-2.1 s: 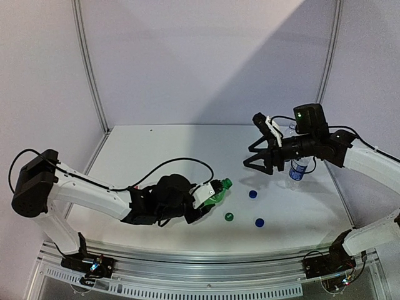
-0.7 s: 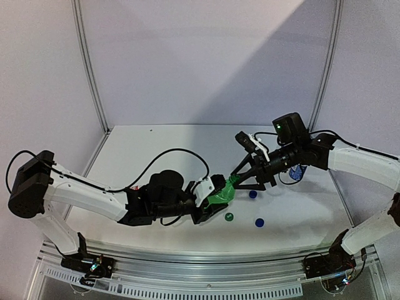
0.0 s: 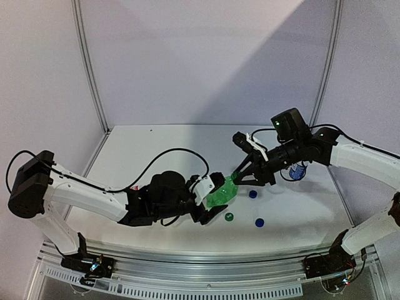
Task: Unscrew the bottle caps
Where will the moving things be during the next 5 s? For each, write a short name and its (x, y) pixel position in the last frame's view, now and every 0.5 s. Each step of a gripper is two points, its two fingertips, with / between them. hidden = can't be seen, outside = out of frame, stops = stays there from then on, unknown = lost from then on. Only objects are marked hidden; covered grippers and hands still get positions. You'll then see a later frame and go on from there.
green plastic bottle: (223, 192) (260, 184) (280, 181) stops
robot's left gripper: (215, 185)/(227, 207) (203, 182)/(218, 204) (195, 181)/(211, 202) (195, 180)/(211, 201) (195, 180)/(212, 201) (195, 179)/(211, 201) (179, 170)/(199, 191) (142, 183)/(157, 203) (127, 182)/(140, 201) (133, 191)/(141, 206) (126, 192)/(134, 209)
robot's right gripper: (235, 182)/(235, 175) (266, 177)/(269, 170) (284, 172)/(288, 168) (280, 172)/(285, 168) (279, 172)/(285, 167) (280, 169)/(288, 162) (280, 155)/(289, 146) (274, 180)/(277, 163) (275, 185)/(277, 168) stops

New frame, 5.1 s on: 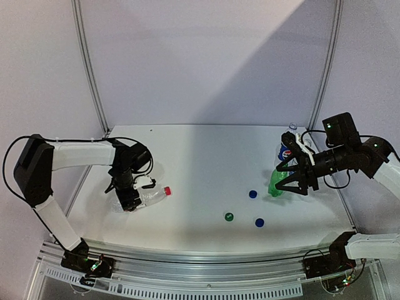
clear bottle with red label: (139, 199) (139, 198) (174, 186) (204, 190) (207, 194) (209, 193) (211, 194) (210, 194) (206, 191) stops
red bottle cap: (168, 191) (168, 186) (200, 173) (233, 176) (237, 183) (238, 181) (241, 182) (240, 182) (236, 180) (236, 179) (235, 177)
robot's left gripper: (124, 194)/(132, 211) (128, 196)/(133, 208) (157, 182)/(161, 195) (192, 185)/(198, 197) (195, 189)/(201, 199) (198, 190)/(204, 200) (200, 191)/(205, 201) (200, 193)/(205, 202) (196, 193)/(201, 202) (195, 195)/(199, 204) (194, 191)/(199, 200)
robot's right gripper: (276, 186)/(277, 169) (276, 187)/(277, 169) (275, 181)/(277, 165) (260, 158)/(257, 144) (248, 187)/(249, 176) (241, 181)/(244, 175) (238, 183)/(241, 177) (239, 183)/(241, 177) (237, 185)/(234, 176) (243, 179)/(236, 167) (255, 153)/(258, 128)

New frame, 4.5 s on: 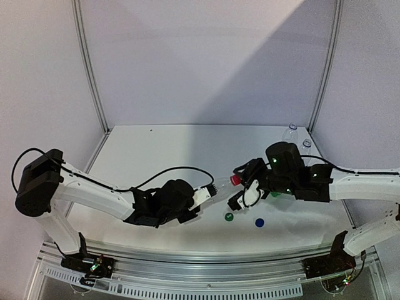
red bottle cap: (236, 179) (235, 176) (238, 181) (237, 182) (237, 183) (236, 186) (236, 190) (242, 194) (253, 205) (247, 202) (245, 199)
robot's left gripper: (195, 194)/(199, 203) (195, 192)/(199, 200) (195, 192)/(199, 201) (194, 191)/(198, 199) (193, 191)/(197, 199) (193, 194)/(196, 202) (192, 197)/(195, 204) (194, 197)/(197, 203) (195, 194)/(198, 199) (196, 193)/(198, 198) (195, 189)/(198, 193)
robot's right gripper: (241, 180)/(234, 170) (256, 157)/(258, 130) (245, 173)/(250, 166) (240, 181)/(246, 177) (238, 185)/(241, 183) (239, 191)/(239, 184) (240, 194)/(238, 188) (251, 180)/(246, 166) (258, 179)/(258, 151) (258, 177)/(263, 145) (243, 164)/(250, 147)

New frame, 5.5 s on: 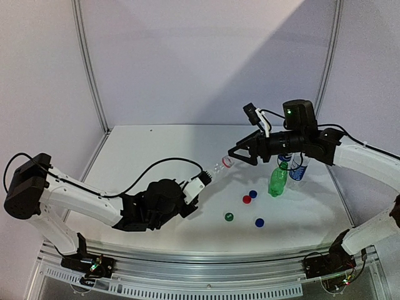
clear bottle with red label: (203, 182) (203, 182) (203, 182) (203, 182) (203, 182) (218, 172) (233, 162) (241, 157) (242, 157) (242, 158) (245, 159)
robot's left gripper: (196, 184)/(199, 187) (196, 183)/(199, 186) (198, 184)/(200, 187) (198, 186)/(201, 189) (198, 186)/(200, 189) (190, 179)/(205, 197) (186, 172)/(206, 195) stops
robot's right gripper: (229, 153)/(237, 145) (226, 155)/(232, 147) (221, 162)/(225, 153) (220, 162)/(224, 153) (221, 163)/(224, 154) (218, 161)/(221, 155) (230, 137)/(235, 132) (237, 134)/(243, 131) (239, 137)/(244, 134) stops

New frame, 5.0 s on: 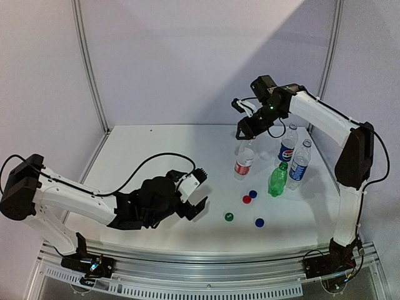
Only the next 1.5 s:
clear bottle with red label: (245, 159) (245, 156) (251, 148) (259, 143)
robot's left gripper: (187, 175)/(206, 198) (187, 175)/(206, 197) (180, 171)/(200, 191) (172, 155)/(198, 169)
robot's right gripper: (238, 138)/(247, 133) (236, 131)/(247, 125) (252, 129)/(270, 118) (283, 143)/(303, 130)

